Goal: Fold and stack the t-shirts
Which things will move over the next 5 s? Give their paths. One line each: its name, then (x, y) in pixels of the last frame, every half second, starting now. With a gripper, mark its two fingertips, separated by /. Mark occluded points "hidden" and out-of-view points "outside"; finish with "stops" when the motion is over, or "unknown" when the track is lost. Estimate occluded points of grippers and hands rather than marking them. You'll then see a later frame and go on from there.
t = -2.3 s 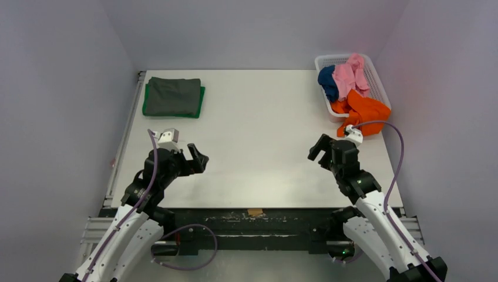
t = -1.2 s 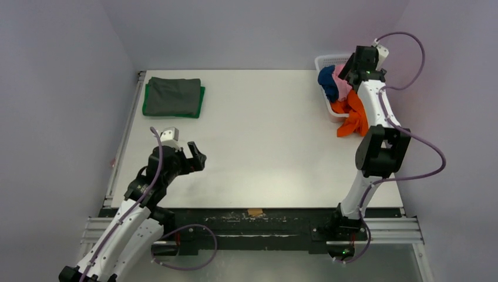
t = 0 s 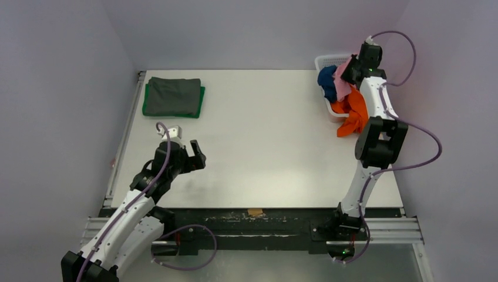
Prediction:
pink t-shirt: (351, 78) (360, 68) (350, 51) (267, 100) (251, 127) (259, 141) (261, 143) (259, 142) (256, 140) (258, 123) (274, 127)
robot's left gripper: (183, 160)/(204, 156) (182, 159)/(203, 155) (181, 158)/(202, 154) (178, 159)/(199, 154) (173, 166)/(194, 158) (198, 166)/(216, 160) (215, 163)/(229, 159) (232, 155)/(232, 155) (230, 135)/(230, 135) (189, 105)/(189, 105) (168, 74)/(168, 74)
robot's right gripper: (343, 75)/(343, 75) (371, 25)/(371, 25) outside outside (297, 81)/(297, 81) (313, 118)/(332, 126) (312, 135)/(328, 144) (308, 136)/(319, 143) (307, 131)/(307, 131) (336, 82)/(336, 82) (358, 53)/(358, 53)

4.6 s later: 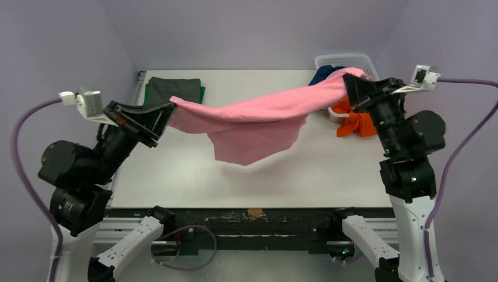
pink t-shirt: (258, 118) (278, 129) (265, 113) (254, 102) (262, 116) (271, 131) (272, 137) (269, 144) stops
robot's left gripper: (176, 98)/(176, 98) (174, 66)/(174, 66) (182, 35)/(182, 35) (178, 114)/(178, 114) (193, 156)/(213, 148) (230, 105)/(246, 99) (245, 133)/(260, 127) (277, 178)/(291, 177) (245, 161)/(265, 162) (200, 183)/(218, 179) (212, 176)/(219, 175)
robot's right gripper: (346, 74)/(346, 74) (350, 49)/(350, 49) (314, 34)/(314, 34) (323, 82)/(323, 82) (314, 126)/(332, 129) (294, 145)/(312, 150) (289, 141)/(306, 147) (264, 114)/(279, 116) (273, 107)/(293, 110) (300, 147)/(320, 156) (303, 147)/(323, 157)

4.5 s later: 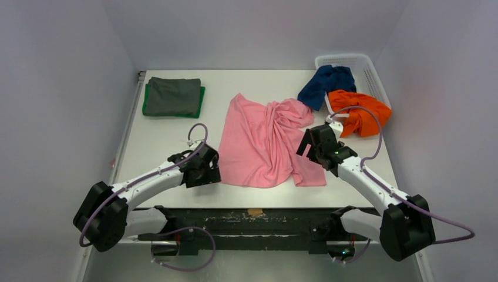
pink t-shirt: (268, 146) (268, 146) (268, 146) (268, 146) (268, 146) (267, 145) (272, 133) (272, 149) (267, 163) (259, 170) (258, 167)
robot's left gripper: (200, 184)/(218, 180) (213, 176)/(219, 175) (217, 181)/(221, 181) (214, 181)/(214, 181) (211, 178)/(211, 178) (211, 171)/(211, 171) (176, 113)/(176, 113) (115, 108)/(115, 108) (144, 93)/(144, 93) (190, 112)/(190, 112) (193, 109)/(193, 109)
robot's right gripper: (301, 149)/(321, 157) (303, 147)/(323, 157) (306, 147)/(326, 157) (314, 162)/(332, 172) (314, 174)/(322, 178) (319, 170)/(319, 170) (364, 109)/(364, 109) (428, 92)/(428, 92) (375, 61)/(375, 61) (315, 100)/(315, 100) (306, 106)/(306, 106)

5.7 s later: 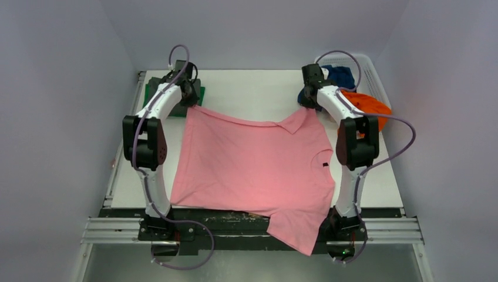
pink t-shirt: (258, 167) (258, 167) (258, 167) (258, 167) (258, 167) (258, 167) (258, 167) (260, 164) (263, 154) (265, 144) (265, 144)
robot's left gripper: (192, 105)/(193, 105) (181, 114)/(200, 105) (197, 157)/(216, 150) (197, 157)/(217, 150) (196, 152)/(216, 145) (192, 148)/(212, 141) (201, 134)/(221, 127) (210, 129)/(228, 123) (215, 112)/(232, 105) (211, 107)/(228, 100) (178, 160)/(198, 152)
robot's right gripper: (308, 105)/(308, 105) (302, 107)/(316, 113) (284, 118)/(296, 123) (275, 95)/(285, 101) (285, 91)/(298, 96) (267, 101)/(279, 105) (283, 116)/(298, 120) (287, 120)/(301, 123) (288, 104)/(302, 108) (289, 101)/(302, 105) (295, 123)/(310, 126)

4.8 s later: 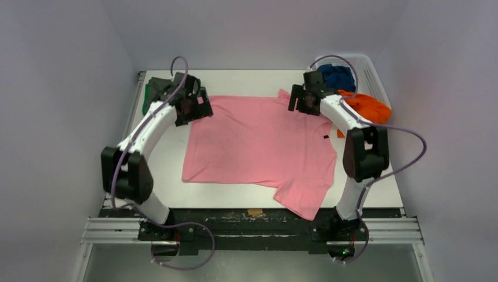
robot's left gripper: (189, 122)/(210, 115) (176, 188)/(192, 180) (183, 181)/(191, 177) (188, 178)/(188, 178) (190, 176)/(190, 176) (190, 176)/(190, 176) (190, 174)/(190, 174) (190, 174)/(190, 174) (188, 175)/(188, 175) (184, 185)/(184, 185) (190, 175)/(190, 175)
robot's right gripper: (291, 109)/(306, 112) (301, 140)/(317, 145) (301, 137)/(317, 142) (304, 140)/(320, 146) (299, 192)/(311, 193) (294, 178)/(308, 182) (299, 178)/(312, 180) (298, 192)/(304, 192) (305, 198)/(305, 198) (314, 209)/(314, 209) (312, 176)/(312, 176)

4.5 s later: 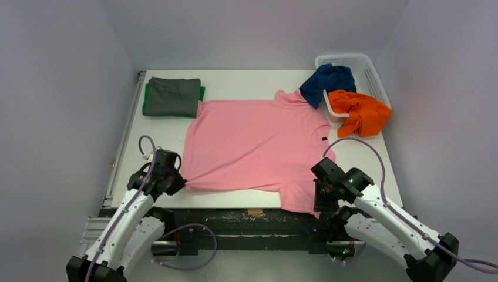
pink t-shirt: (262, 148) (262, 143) (261, 137) (261, 132) (261, 131) (260, 131) (259, 129) (258, 127) (259, 128) (259, 141) (260, 159)
robot's left gripper: (184, 185)/(184, 185) (191, 173)/(191, 173) (190, 153)/(190, 153) (189, 145)/(189, 145) (179, 141)/(196, 129) (192, 139)/(211, 128) (197, 155)/(215, 145) (196, 154)/(214, 144) (202, 144)/(220, 134) (202, 163)/(220, 154) (196, 181)/(215, 172)
robot's right gripper: (314, 209)/(314, 209) (313, 172)/(313, 172) (318, 144)/(318, 144) (315, 128)/(315, 128) (307, 115)/(316, 117) (293, 130)/(307, 136) (284, 125)/(296, 130) (280, 107)/(292, 113) (288, 129)/(301, 134) (295, 154)/(308, 160) (294, 176)/(308, 183)

